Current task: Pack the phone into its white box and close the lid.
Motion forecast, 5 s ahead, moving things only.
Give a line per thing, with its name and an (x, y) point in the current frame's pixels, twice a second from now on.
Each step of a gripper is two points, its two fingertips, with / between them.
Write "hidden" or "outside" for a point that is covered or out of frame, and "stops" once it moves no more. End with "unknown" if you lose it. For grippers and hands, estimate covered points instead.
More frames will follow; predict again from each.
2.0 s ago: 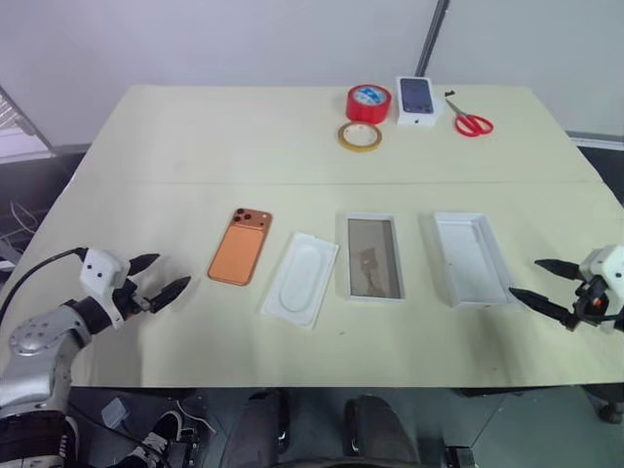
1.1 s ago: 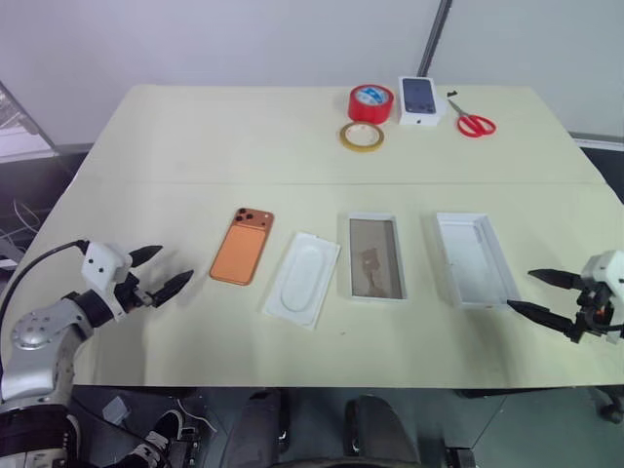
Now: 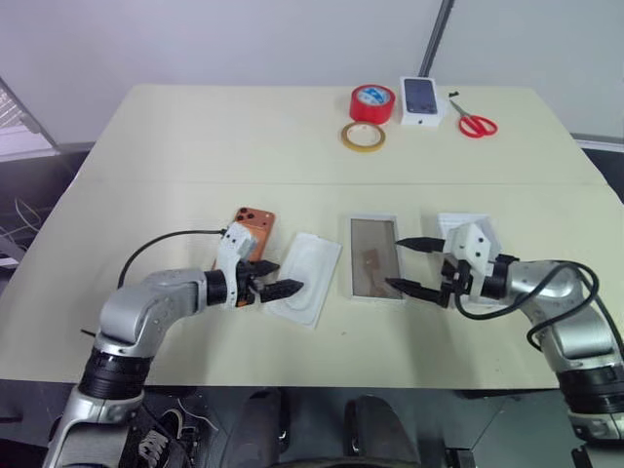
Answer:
white moulded insert tray: (303, 280) (307, 280) (309, 276) (306, 238) (326, 222) (339, 233) (345, 246) (345, 249) (343, 254) (339, 258) (336, 258)
white box base with brown interior: (377, 256) (381, 258) (379, 258) (381, 254) (345, 251) (343, 252) (344, 252) (344, 252) (343, 256) (339, 260) (336, 260)
left gripper: (280, 266)/(304, 284) (297, 279)/(302, 281) (291, 272)/(293, 274) (288, 240)/(291, 241) (306, 226)/(309, 227) (320, 235)/(324, 236) (319, 232)/(327, 234) (273, 216)/(291, 223) (244, 218)/(261, 228) (236, 225)/(248, 231) (222, 245)/(224, 244)
right gripper: (395, 243)/(384, 280) (391, 240)/(377, 278) (387, 260)/(378, 301) (374, 292)/(371, 298) (348, 280)/(346, 291) (397, 254)/(389, 282) (381, 225)/(371, 246) (343, 242)/(341, 245) (332, 270)/(330, 273) (311, 257)/(309, 260) (266, 243)/(266, 246)

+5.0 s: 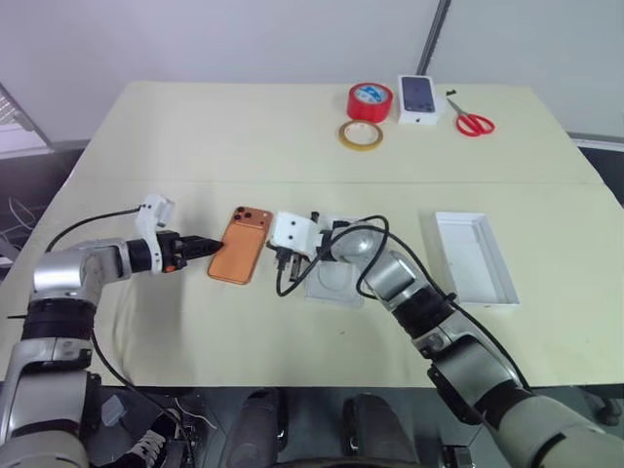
orange phone: (241, 245) (248, 245) (248, 241) (251, 242) (255, 244) (259, 244) (262, 241) (298, 228) (310, 228) (331, 252) (330, 252)
white moulded insert tray: (336, 258) (331, 258) (330, 258) (329, 258) (329, 258) (330, 257) (323, 260) (323, 252) stops
white box base with brown interior: (336, 260) (331, 260) (330, 260) (329, 260) (329, 260) (330, 259) (323, 262) (323, 254) stops
left gripper: (222, 245)/(224, 244) (236, 249)/(243, 246) (255, 253)/(262, 250) (257, 254)/(262, 251) (261, 256)/(267, 253) (264, 257)/(271, 254) (267, 255)/(273, 252) (304, 242)/(310, 238) (315, 242)/(321, 238) (331, 251)/(337, 246) (326, 254)/(332, 250)
right gripper: (266, 243)/(266, 246) (263, 249)/(263, 252) (263, 249)/(263, 252) (283, 261)/(283, 271) (308, 276)/(308, 295) (329, 289)/(331, 316) (329, 300)/(329, 306) (325, 290)/(324, 295) (322, 279)/(319, 300) (372, 258)/(368, 279) (366, 254)/(360, 273)

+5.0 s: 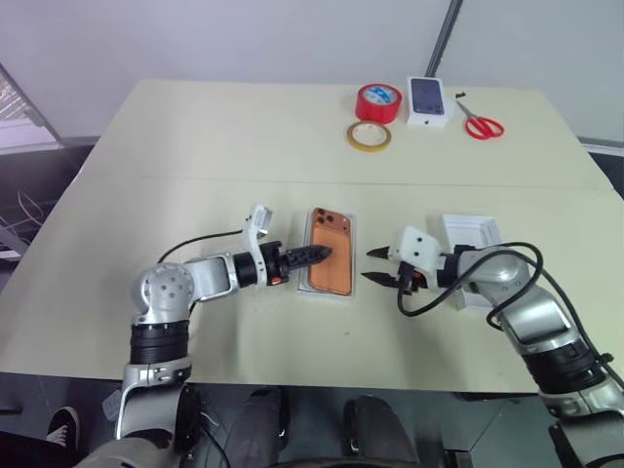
orange phone: (330, 252) (329, 253) (328, 254) (342, 256) (390, 260) (389, 260) (382, 258) (382, 258) (380, 257) (378, 256) (375, 255)
white box base with brown interior: (327, 254) (327, 254) (327, 254) (342, 256) (390, 261) (389, 261) (382, 259) (382, 259) (380, 258) (378, 257) (375, 256)
white box lid with orange phone picture: (483, 262) (483, 262) (483, 262) (486, 264) (493, 267) (490, 266) (482, 262) (482, 262) (475, 259) (468, 256) (445, 229)
left gripper: (326, 254)/(332, 250) (307, 250)/(312, 246) (289, 245)/(292, 243) (314, 258)/(316, 256) (360, 263)/(362, 262) (357, 260)/(360, 259) (305, 221)/(330, 247) (277, 219)/(290, 259) (279, 223)/(291, 266) (281, 227)/(292, 274) (285, 225)/(295, 272)
right gripper: (366, 254)/(360, 273) (361, 246)/(357, 257) (356, 239)/(354, 242) (371, 255)/(369, 258) (416, 257)/(415, 260) (416, 260)/(414, 263) (452, 205)/(424, 235) (456, 244)/(423, 267) (452, 252)/(429, 268) (447, 260)/(435, 268) (425, 239)/(420, 242)

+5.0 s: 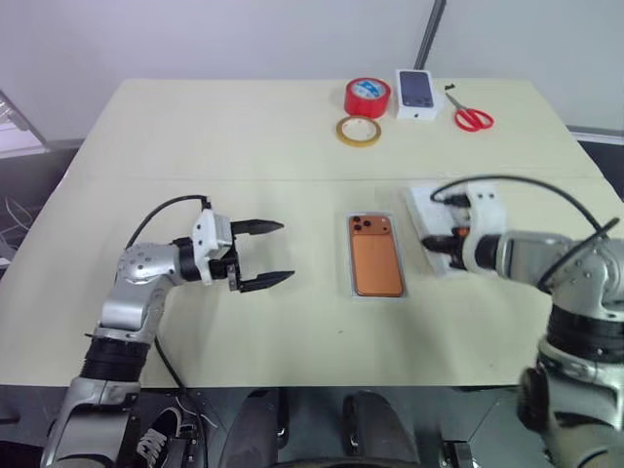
white box lid with orange phone picture: (445, 229) (367, 189) (328, 242) (342, 240) (358, 243) (369, 247) (380, 252) stops
left gripper: (285, 225)/(295, 272) (284, 211)/(301, 239) (303, 220)/(306, 223) (327, 232)/(329, 235) (340, 240)/(343, 242) (344, 242)/(346, 244) (347, 243)/(349, 246) (350, 236)/(352, 239) (351, 229)/(354, 232) (374, 223)/(376, 226) (333, 210)/(357, 237)
right gripper: (425, 239)/(420, 242) (358, 203)/(353, 201) (328, 253)/(322, 250) (341, 241)/(335, 238) (363, 237)/(359, 235) (384, 233)/(380, 233) (404, 229)/(401, 231) (411, 232)/(408, 234) (412, 232)/(409, 234) (380, 258)/(377, 260) (396, 228)/(370, 262)

